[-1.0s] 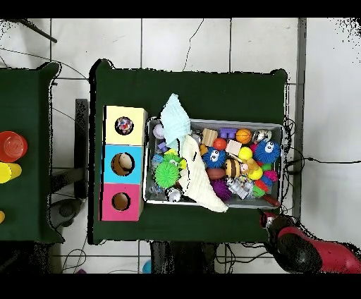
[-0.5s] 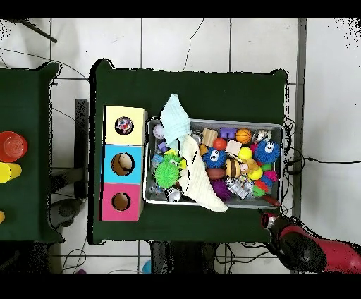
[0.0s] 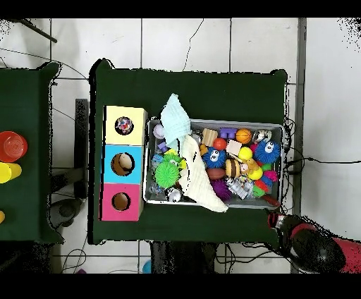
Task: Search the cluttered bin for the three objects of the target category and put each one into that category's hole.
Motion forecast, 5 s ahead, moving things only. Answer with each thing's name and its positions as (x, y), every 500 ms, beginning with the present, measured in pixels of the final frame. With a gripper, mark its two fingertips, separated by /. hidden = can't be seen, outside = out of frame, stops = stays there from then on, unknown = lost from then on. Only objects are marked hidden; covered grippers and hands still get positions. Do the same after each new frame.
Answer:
robot gripper: (269, 225)/(268, 212) (281, 213)/(281, 199) (278, 202)/(279, 188) (258, 193)/(258, 177) (248, 177)/(261, 172) (248, 176)/(263, 173) (249, 176)/(264, 175) (249, 178)/(265, 178) (253, 179)/(267, 179) (257, 176)/(271, 179) (256, 175)/(270, 177)

